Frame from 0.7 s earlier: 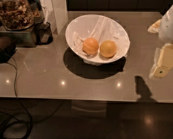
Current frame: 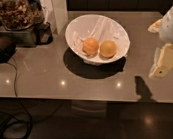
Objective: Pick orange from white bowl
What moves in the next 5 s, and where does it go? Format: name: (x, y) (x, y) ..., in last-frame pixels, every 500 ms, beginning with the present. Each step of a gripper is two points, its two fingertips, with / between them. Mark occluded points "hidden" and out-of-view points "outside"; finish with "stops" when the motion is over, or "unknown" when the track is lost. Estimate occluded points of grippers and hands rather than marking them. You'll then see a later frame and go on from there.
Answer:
robot gripper: (151, 77)/(149, 30) (141, 70)/(139, 28) (127, 62)/(124, 28) (126, 63)/(124, 30) (124, 62)/(123, 30) (120, 59)/(120, 33) (115, 54)/(115, 40) (110, 55)/(110, 32) (106, 57)/(105, 35) (104, 59)/(102, 40) (103, 58)/(101, 42)

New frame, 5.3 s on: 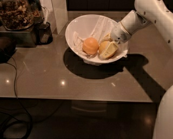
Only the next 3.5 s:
yellowish orange: (107, 50) (107, 50) (112, 49) (119, 48) (126, 47) (126, 49) (129, 49) (131, 42)
white bowl with paper liner: (98, 40) (98, 40) (99, 40) (100, 41) (102, 41) (104, 42) stops
reddish orange: (91, 46) (91, 46) (92, 46) (93, 47) (95, 48) (97, 48) stops
robot gripper: (101, 57)/(100, 43) (101, 57)/(100, 43) (106, 56)/(105, 42) (114, 54)/(113, 39) (121, 53)/(120, 37) (121, 54)/(121, 38) (125, 55)/(124, 38) (128, 49)/(126, 29)

